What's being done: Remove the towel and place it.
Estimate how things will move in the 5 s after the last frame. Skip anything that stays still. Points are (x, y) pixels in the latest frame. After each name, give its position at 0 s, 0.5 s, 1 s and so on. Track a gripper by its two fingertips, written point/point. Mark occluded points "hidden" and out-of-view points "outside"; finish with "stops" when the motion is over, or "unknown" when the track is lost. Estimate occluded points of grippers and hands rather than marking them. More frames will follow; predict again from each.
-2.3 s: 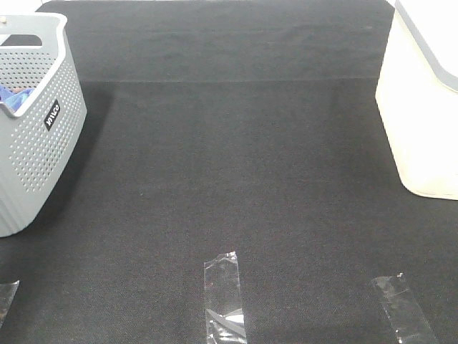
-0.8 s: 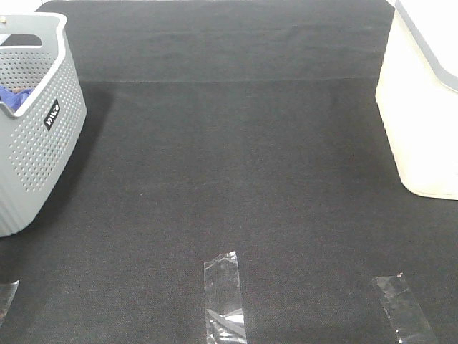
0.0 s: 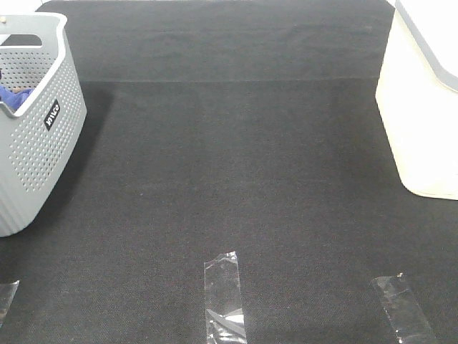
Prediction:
grey towel: hidden (1, 82) (1, 82) (4, 84) (8, 82) (18, 52) (63, 54) (97, 66) (120, 77) stops
right gripper: outside outside outside outside outside outside outside outside (312, 81)/(319, 67) (232, 132)/(258, 106) (218, 145)/(242, 124)

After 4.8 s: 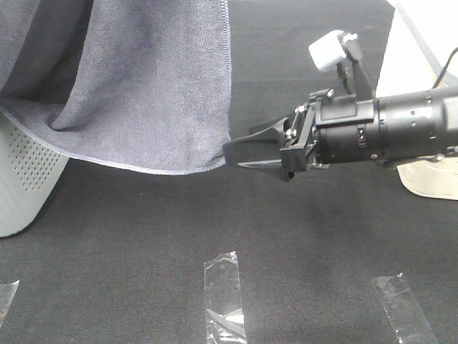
grey towel: (119, 79) (120, 77) (119, 82) (120, 80) (121, 77) (129, 75) (161, 64) (194, 54) (220, 49) (245, 45) (250, 57)
right gripper: (223, 153)/(249, 131) (209, 133)/(232, 112) (191, 156)/(223, 131) (194, 157)/(226, 134) (205, 157)/(227, 138) (224, 143)/(229, 138) (294, 90)/(298, 86) (364, 38)/(367, 33) outside outside outside

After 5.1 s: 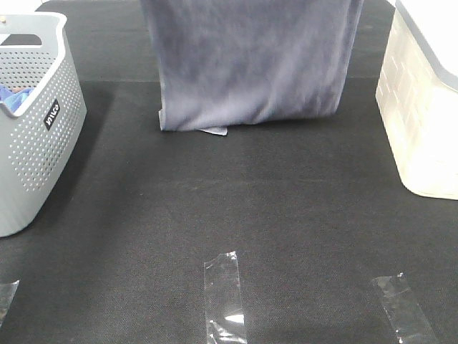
grey towel: (250, 59) (249, 102) (242, 67) (222, 45) (231, 53) (244, 76) (245, 113) (242, 155) (237, 201) (230, 240) (233, 247)
left gripper: outside (137, 63)/(143, 62) outside outside outside (156, 33)/(162, 32) (141, 93)/(148, 92) (118, 184)/(126, 183) (102, 251)/(110, 249) outside outside
right gripper: outside (348, 62)/(353, 60) outside outside outside (371, 47)/(376, 47) outside outside outside outside outside

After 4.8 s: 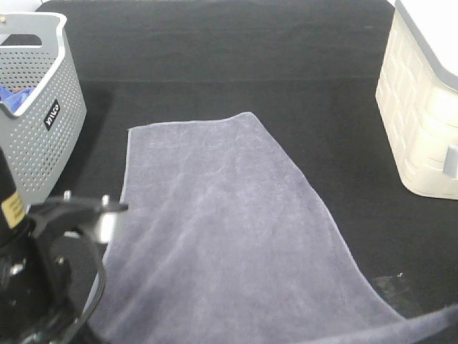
left gripper: outside outside outside outside outside outside outside (77, 199)/(117, 207) (67, 131)/(108, 138) (89, 110)/(128, 118) (124, 113)/(158, 119)
right gripper: outside outside outside outside outside (410, 326)/(456, 329) (399, 259)/(453, 261) (387, 191)/(446, 194) (374, 155)/(430, 159) (369, 153)/(423, 157) (368, 153)/(422, 158)

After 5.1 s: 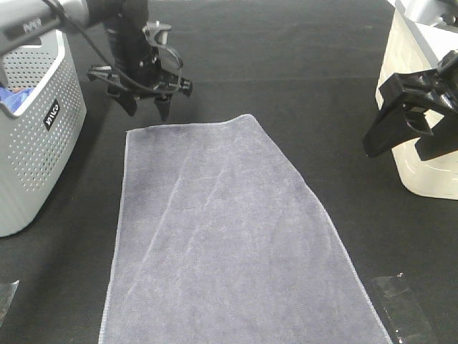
grey towel: (235, 247) (235, 247) (235, 247) (235, 247) (232, 246) (230, 244) (228, 243) stops
left gripper: (132, 115)/(165, 120) (114, 124)/(146, 129) (110, 136)/(137, 140) (132, 137)/(141, 139) (129, 131)/(134, 132) (120, 123)/(124, 125) (118, 118)/(122, 119) (117, 113)/(121, 114) (117, 108)/(121, 110) stops
right gripper: (368, 153)/(422, 158) (367, 154)/(422, 158) (367, 155)/(421, 159) (366, 152)/(420, 157) (339, 127)/(384, 131) (306, 96)/(340, 99) (284, 102)/(312, 105) (265, 117)/(288, 120) (245, 133)/(263, 135) (244, 129)/(259, 132) (246, 129)/(255, 130)

